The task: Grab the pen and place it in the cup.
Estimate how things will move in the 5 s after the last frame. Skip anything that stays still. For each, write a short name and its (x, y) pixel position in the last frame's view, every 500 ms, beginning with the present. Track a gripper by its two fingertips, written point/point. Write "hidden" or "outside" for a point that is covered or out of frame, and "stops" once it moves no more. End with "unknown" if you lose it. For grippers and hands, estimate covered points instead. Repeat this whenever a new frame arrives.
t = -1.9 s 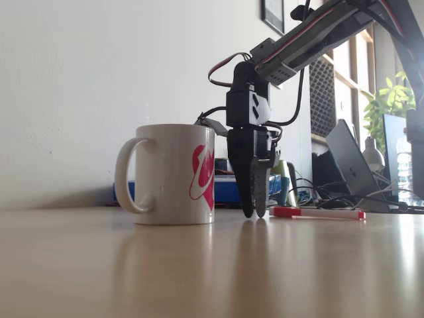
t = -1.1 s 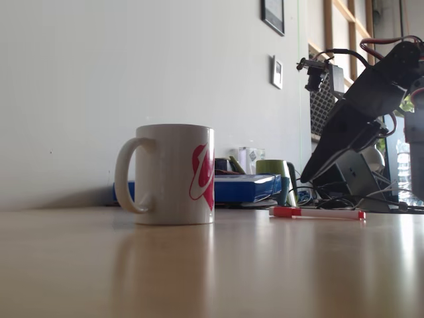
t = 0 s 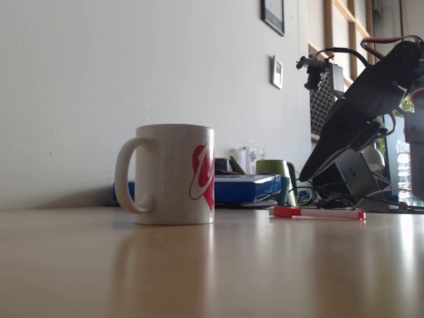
gripper: (285, 164)/(285, 164) (284, 164)/(284, 164) (273, 158)/(273, 158) (266, 141)/(268, 143) (265, 149)/(271, 159) (276, 159)/(283, 169) (274, 191)/(284, 198) (276, 202)/(288, 209) (278, 206)/(294, 215) (281, 208)/(301, 219) (284, 223)/(307, 231)

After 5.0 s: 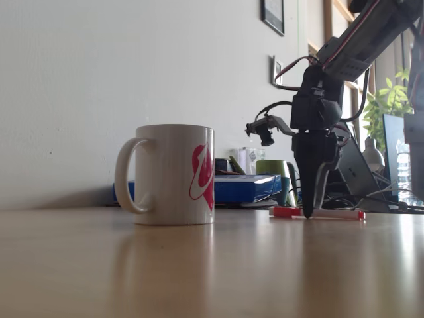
red and white marker pen: (317, 213) (317, 213) (317, 213) (317, 213) (307, 193) (280, 143) (235, 72) (197, 32) (183, 48) (169, 63) (166, 90)
gripper: (284, 223)/(307, 231) (282, 223)/(305, 231) (283, 223)/(301, 229) (283, 222)/(288, 223) (279, 206)/(283, 208) (255, 137)/(258, 140) (220, 58)/(222, 63) (186, 17)/(187, 22) (168, 25)/(168, 30) (164, 47)/(164, 52) (156, 80)/(156, 85)

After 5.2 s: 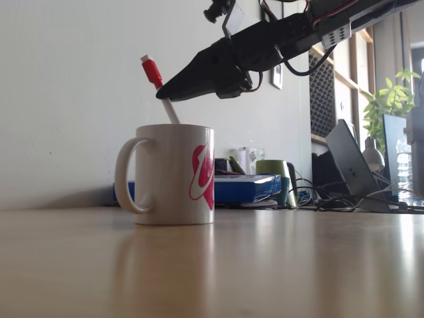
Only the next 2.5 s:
red and white marker pen: (167, 104) (178, 164) (178, 170) stops
gripper: (160, 87)/(160, 91) (159, 90)/(164, 128) stops

